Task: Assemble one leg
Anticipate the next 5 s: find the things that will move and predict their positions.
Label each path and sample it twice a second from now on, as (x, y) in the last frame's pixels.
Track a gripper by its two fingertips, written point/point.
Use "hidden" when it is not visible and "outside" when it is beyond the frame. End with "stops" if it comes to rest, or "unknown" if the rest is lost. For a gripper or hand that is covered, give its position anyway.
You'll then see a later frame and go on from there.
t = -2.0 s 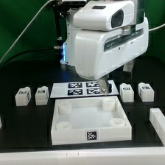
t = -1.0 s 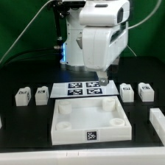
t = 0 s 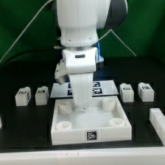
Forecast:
white square tabletop: (90, 120) (88, 119) (88, 119) (104, 125) (118, 131) (121, 133) stops
robot gripper: (85, 111)/(84, 95) (84, 105)/(84, 100) (84, 104)/(84, 101) (98, 107)/(97, 103) (111, 114)/(110, 110) (113, 119)/(111, 109) (113, 123)/(110, 106) (113, 123)/(110, 105) (116, 117)/(117, 101) (125, 103)/(137, 93) (134, 89)/(156, 85)

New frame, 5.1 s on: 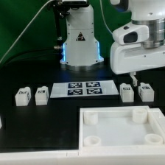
white table leg with tags: (146, 92) (146, 92) (146, 92) (146, 92) (146, 92) (147, 92) (149, 91) (148, 84) (145, 77) (139, 71) (137, 61)
robot gripper: (136, 86)/(160, 83) (135, 87)/(160, 85) (135, 89)/(159, 87) (135, 90)/(158, 89) (137, 95)/(160, 93) (139, 95)/(159, 94) (142, 93)/(156, 92) (141, 86)/(156, 84) (138, 78)/(153, 75) (129, 68)/(149, 63) (125, 53)/(148, 48)

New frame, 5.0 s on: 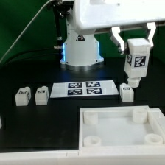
white table leg with tags: (137, 61) (132, 67) (134, 80) (148, 93) (158, 106) (159, 114) (156, 118) (154, 121) (153, 121) (151, 121) (151, 121)
robot gripper: (125, 53)/(148, 48) (120, 60)/(143, 56) (121, 71)/(145, 68) (135, 85)/(158, 80) (146, 97)/(164, 91) (147, 105)/(164, 99) (144, 109)/(164, 103) (141, 113)/(164, 106) (137, 115)/(164, 107) (133, 115)/(164, 106) (133, 113)/(164, 104)

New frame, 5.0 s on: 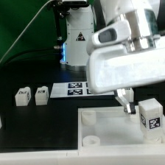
white table leg with tags: (151, 121) (151, 121) (151, 121) (152, 122) (153, 122) (153, 121) (152, 121) (152, 121) (152, 121) (153, 121) (156, 121)
robot gripper: (133, 113)/(164, 104) (136, 111)/(164, 99) (137, 116)/(164, 103) (139, 117)/(164, 107) (141, 115)/(164, 112) (143, 111)/(164, 115) (144, 107)/(164, 118) (141, 108)/(164, 116) (139, 114)/(164, 109) (141, 117)/(164, 106) (144, 115)/(164, 111)

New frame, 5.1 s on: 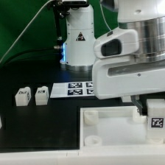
robot gripper: (145, 115)/(164, 112) (147, 112)/(164, 116) (149, 110)/(164, 120) (141, 112)/(164, 113) (139, 115)/(164, 109) (144, 116)/(164, 111) (145, 114)/(164, 116) (150, 110)/(162, 120) (139, 112)/(164, 119) (139, 117)/(164, 111) (142, 116)/(164, 114)

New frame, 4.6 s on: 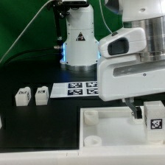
robot gripper: (139, 118)/(164, 110) (143, 116)/(164, 115) (146, 112)/(161, 119) (144, 112)/(162, 122) (138, 115)/(164, 117) (142, 118)/(164, 116) (142, 119)/(163, 117) (146, 115)/(160, 121) (150, 110)/(162, 126) (141, 115)/(164, 119) (136, 123)/(164, 118)

